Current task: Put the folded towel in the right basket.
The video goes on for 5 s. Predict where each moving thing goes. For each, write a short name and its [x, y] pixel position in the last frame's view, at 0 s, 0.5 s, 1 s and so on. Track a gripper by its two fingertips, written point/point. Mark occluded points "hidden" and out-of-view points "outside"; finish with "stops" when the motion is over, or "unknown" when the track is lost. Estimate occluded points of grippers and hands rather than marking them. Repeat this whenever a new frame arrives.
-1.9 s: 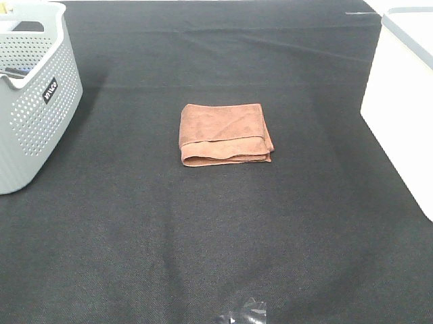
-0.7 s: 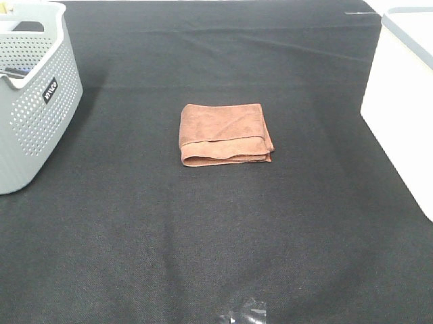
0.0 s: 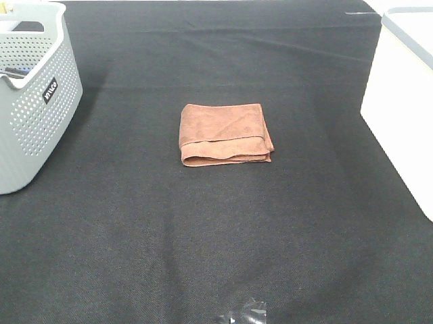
black robot gripper: outside outside outside outside outside [317, 17]/[366, 55] [275, 64]/[323, 91] [262, 96]/[302, 120] [256, 110]/[294, 133] [237, 114]/[277, 134] [202, 120]/[246, 136]

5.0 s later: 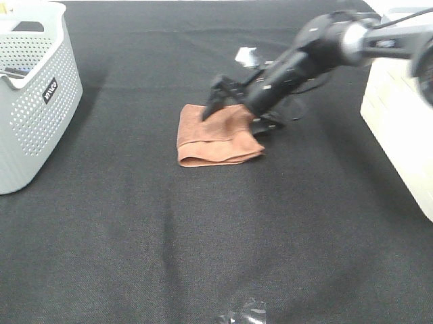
folded orange-brown towel: [218, 135] [200, 134] [213, 127] [254, 65] hidden hidden hidden hidden hidden hidden hidden
black robot gripper: [202, 120]/[246, 136] [192, 132]/[220, 137] [210, 124]/[226, 126] [220, 119]/[229, 120] outside outside outside outside outside outside outside

